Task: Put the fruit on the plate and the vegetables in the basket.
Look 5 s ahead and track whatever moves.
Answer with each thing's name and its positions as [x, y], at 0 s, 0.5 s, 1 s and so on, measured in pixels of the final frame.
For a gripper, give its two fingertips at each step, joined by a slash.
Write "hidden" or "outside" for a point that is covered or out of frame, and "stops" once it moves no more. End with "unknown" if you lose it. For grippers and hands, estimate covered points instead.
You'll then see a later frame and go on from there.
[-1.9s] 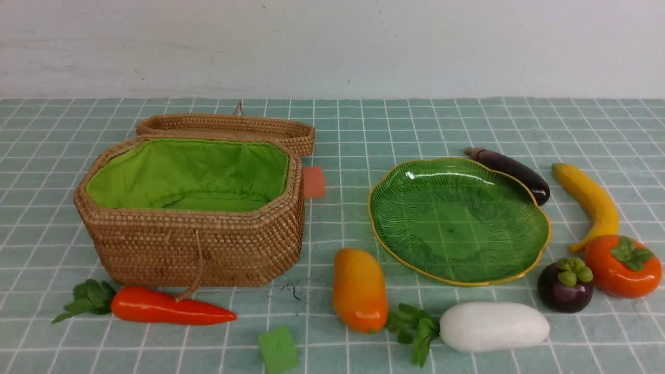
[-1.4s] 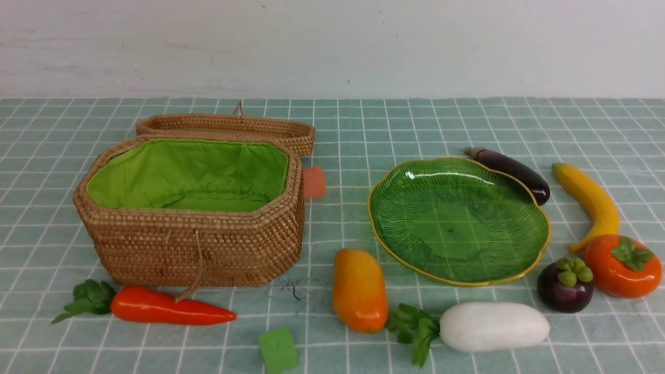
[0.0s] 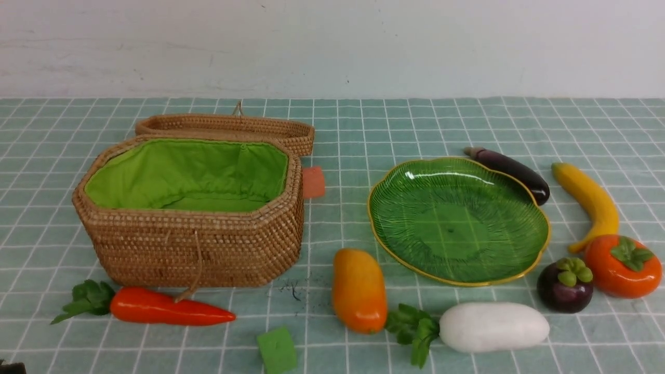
orange carrot with green leaves: [154, 305] [154, 305] [154, 305] [154, 305] [154, 305] [140, 309] [98, 321] [139, 215] [195, 188] [211, 206] [211, 206]
robot's left gripper: outside outside [162, 361]/[162, 366] [218, 317]/[208, 353] [219, 305]/[208, 336] [207, 321]/[200, 338] [194, 316]/[191, 334] [240, 116]/[242, 134] [235, 114]/[244, 153] [324, 201]/[325, 202] [359, 273]/[404, 293]

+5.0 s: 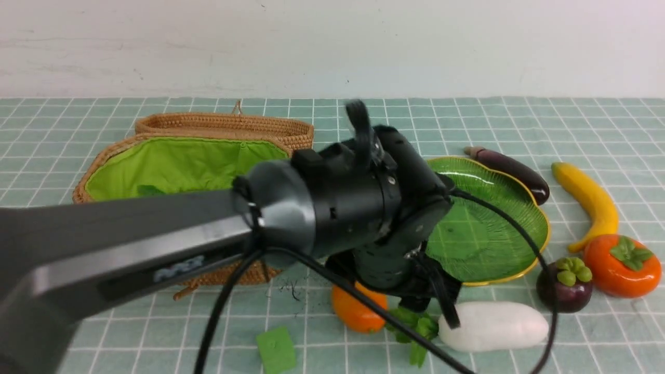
orange mango: [359, 290] [355, 280] [360, 266] [417, 216] [457, 182] [462, 176] [467, 170] [472, 207] [477, 235] [477, 235] [468, 223]
robot's left gripper: [359, 273]/[404, 293] [338, 268]/[383, 283] [330, 273]/[376, 285] [431, 173]/[476, 202] [463, 185]/[499, 212] [460, 192]/[495, 220] [461, 137]/[503, 165] [457, 173]/[494, 203] [450, 190]/[487, 219] [407, 161]/[429, 172] [286, 244]/[286, 244]
robot's right gripper: outside outside outside outside outside outside outside outside outside outside [585, 353]/[604, 341]

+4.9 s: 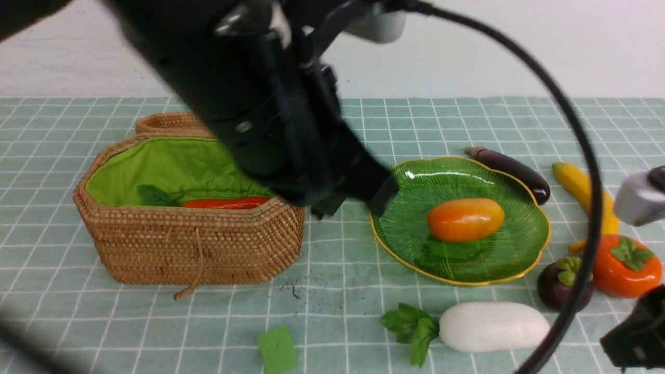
orange mango: [465, 220] [479, 235] [485, 238] stops
white radish with green leaves: [476, 327] [476, 327] [476, 327] [479, 338] [482, 348] [348, 225] [214, 102] [169, 133] [148, 204] stops
robot's left gripper: [328, 200]/[328, 200] [134, 357]/[134, 357] [104, 371]/[104, 371] outside [116, 325]/[116, 325] [110, 273]/[110, 273] [23, 168]/[23, 168] [22, 183]/[22, 183] [118, 259]/[118, 259] [148, 289]/[148, 289] [154, 288]/[154, 288]
robot's right gripper: [609, 355]/[631, 343] [507, 370]/[511, 337] [497, 350]/[492, 295] outside/[490, 322] outside/[480, 336] [468, 352]/[478, 309] [199, 95]/[232, 61] [173, 148]/[206, 101] [336, 151]/[353, 129] [576, 245]/[592, 241] [535, 282]/[572, 256]

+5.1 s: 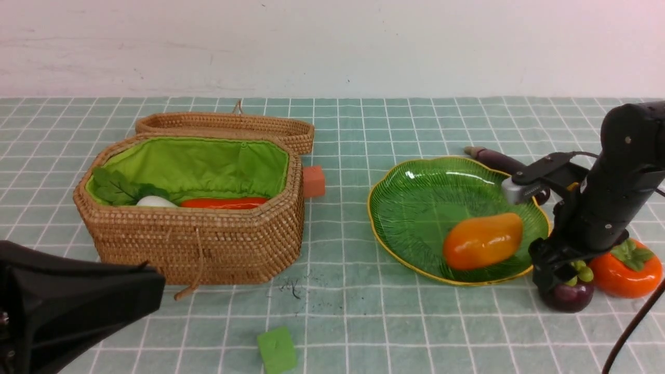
dark purple mangosteen: [565, 286] [572, 296] [548, 209] [439, 185] [449, 202] [453, 209] stops
orange persimmon: [625, 267] [625, 267] [623, 266] [623, 266] [623, 266] [623, 266] [613, 263] [593, 259] [615, 245] [532, 177] [492, 181]
robot's left gripper: [154, 287]/[154, 287] [154, 286]/[154, 286] [160, 251]/[160, 251] [163, 191]/[163, 192] [162, 191]/[163, 191] [175, 201]/[176, 201] [183, 205]/[184, 206] [182, 205]/[184, 206] [182, 205]/[184, 207] [183, 185]/[186, 187] [184, 183]/[186, 185]
robot's right gripper: [539, 284]/[573, 259] [534, 305]/[565, 283] [504, 209]/[542, 201] [410, 175]/[447, 166] [526, 174]/[550, 172] [654, 255]/outside [607, 250]/[654, 272] [585, 249]/[620, 265] [601, 249]/[635, 262] [520, 164]/[551, 172] [487, 168]/[527, 174]

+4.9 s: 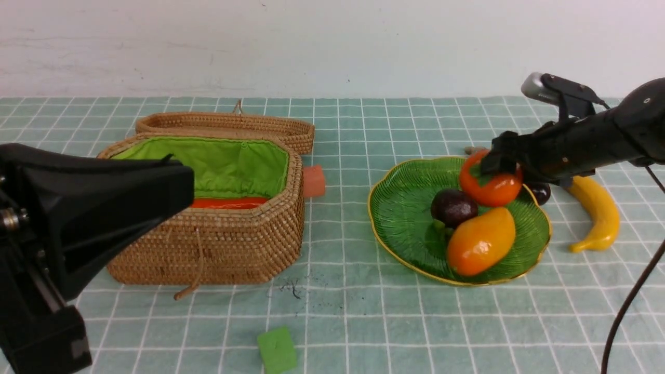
orange persimmon: [492, 179] [495, 190] stops
yellow banana: [593, 206] [593, 206] [593, 206] [612, 177] [501, 181] [414, 189] [422, 204] stops
purple eggplant: [511, 173] [511, 173] [511, 173] [511, 173] [511, 173] [511, 173] [511, 173] [511, 173] [511, 173] [516, 172] [526, 170]
robot's left gripper: [183, 183]/[186, 185] [184, 166]/[186, 168] [184, 165]/[186, 166] [193, 183]/[195, 185] [186, 205]/[189, 207] [185, 208]/[189, 210] [186, 203]/[190, 206] [208, 136]/[212, 138] [244, 117]/[248, 119] [249, 109]/[253, 112] [246, 170]/[250, 172]
robot's right gripper: [483, 167]/[519, 175] [599, 169]/[636, 174] [579, 221]/[615, 225] [605, 187]/[632, 190] [420, 185]/[442, 192] [404, 199]/[433, 212] [437, 148]/[462, 152] [536, 135]/[562, 133] [496, 153]/[524, 151] [497, 167]/[523, 163] [505, 167]/[524, 164]

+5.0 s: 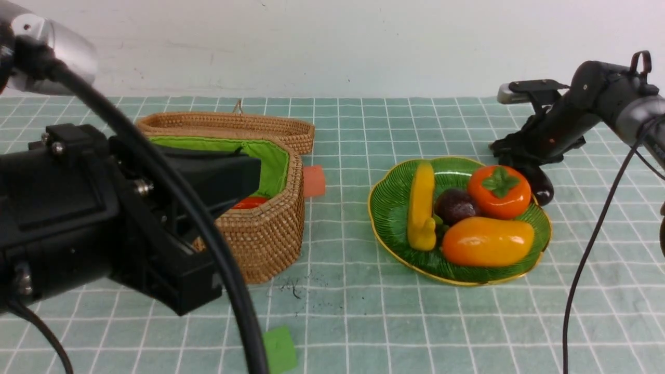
purple eggplant: [526, 170] [395, 77] [210, 141] [200, 184] [195, 201] stops
robot's left gripper: [246, 170]/[250, 172] [67, 162]/[72, 162] [13, 161]/[18, 161] [103, 228]/[108, 230] [140, 324]/[143, 328] outside outside outside outside outside outside
robot's right gripper: [505, 167]/[524, 164] [405, 45]/[422, 42] [185, 137]/[204, 119] [277, 105]/[305, 91] [475, 181]/[475, 181] [621, 334]/[622, 334] outside outside outside stops

